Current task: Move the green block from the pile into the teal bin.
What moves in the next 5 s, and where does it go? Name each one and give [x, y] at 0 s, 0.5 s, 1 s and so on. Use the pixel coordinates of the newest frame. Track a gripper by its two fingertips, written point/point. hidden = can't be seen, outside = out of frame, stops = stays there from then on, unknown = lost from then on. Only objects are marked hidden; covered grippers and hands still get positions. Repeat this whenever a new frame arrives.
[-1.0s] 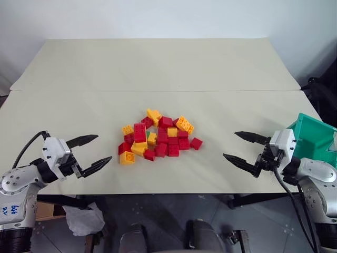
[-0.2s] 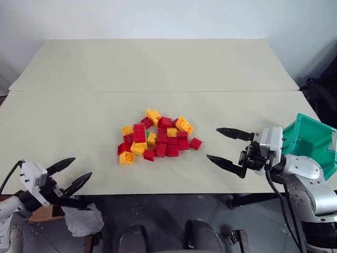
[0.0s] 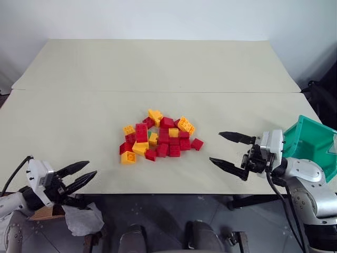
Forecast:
green block: [148, 135] [148, 135] [145, 129] [146, 129] [145, 129] [146, 129] [146, 129] [147, 129] [164, 126] [205, 118] [221, 137]
long red block: [142, 133] [142, 133] [150, 109] [158, 106] [159, 105] [160, 105] [159, 105] [158, 105] [158, 105] hidden [166, 104]
square yellow block: [128, 158] [128, 157] [130, 157] [131, 161] [131, 166] [132, 166] [131, 166] [131, 167] [133, 166] [140, 165] [137, 166]
yellow block: [139, 149] [140, 149] [140, 140] [140, 145] [139, 148] [140, 148] [139, 148] [139, 148] [142, 148] [148, 147] [146, 147]
large yellow block: [142, 144] [142, 144] [141, 116] [141, 113] [140, 113] [141, 113] [140, 113] [140, 113] [140, 113] hidden hidden
small red block: [125, 149] [126, 148] [125, 137] [122, 141] [120, 143] [121, 142] [121, 143] [121, 143] [123, 143] [130, 141] hidden
small yellow block: [128, 130] [129, 130] [128, 121] [129, 122] [129, 122] [130, 122] [129, 122] hidden hidden [138, 120] hidden
small red block: [131, 139] [131, 139] [133, 132] [133, 130] [133, 130] [133, 130] [133, 130] hidden hidden [142, 128] hidden
small yellow block: [153, 139] [153, 139] [154, 139] [155, 139] [155, 139] [155, 139] [155, 139] [155, 139] [157, 139] [164, 139] [161, 139]
left gripper: [90, 161]/[97, 171] [144, 156]/[145, 158] [148, 118]/[148, 120] [141, 144]/[141, 146] [116, 150]/[122, 156] [74, 144]/[91, 158] [128, 127]/[144, 139] [142, 124]/[153, 134] [161, 121]/[168, 131] [204, 110]/[207, 124] [197, 114]/[199, 132]
right gripper: [219, 133]/[209, 158] [225, 135]/[215, 159] [222, 137]/[211, 160] [219, 135]/[208, 158] [216, 133]/[205, 157] [214, 131]/[203, 155] [215, 130]/[204, 154] [216, 131]/[204, 154] [226, 134]/[211, 156] [247, 137]/[229, 157] [267, 147]/[245, 165]

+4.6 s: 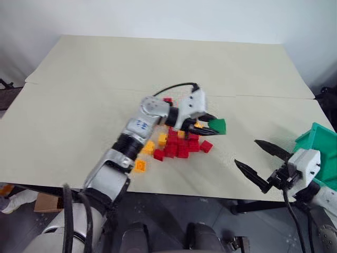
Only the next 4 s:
green block: [217, 126] [221, 140] [226, 153] [223, 154] [224, 154] [228, 153] [300, 139] hidden hidden
long red block: [167, 104] [166, 104] [164, 105] stops
yellow block: [147, 147] [145, 148] [144, 148] [140, 148] [141, 148] [142, 148] hidden hidden [142, 149]
small yellow block: [163, 139] [161, 139] [159, 140] [156, 139] [156, 139] [157, 140] hidden hidden [157, 140]
left gripper: [217, 118]/[220, 133] [192, 113]/[194, 132] [167, 107]/[169, 132] [140, 139]/[142, 166] [143, 146]/[147, 173] [148, 142]/[154, 169] [180, 136]/[186, 166] [175, 135]/[182, 163] [149, 135]/[158, 159]
right gripper: [254, 140]/[234, 159] [270, 148]/[248, 166] [285, 156]/[262, 173] [259, 149]/[249, 173] [224, 145]/[221, 167] [227, 147]/[223, 159] [300, 134]/[292, 142] [315, 131]/[302, 143] [289, 122]/[270, 142]

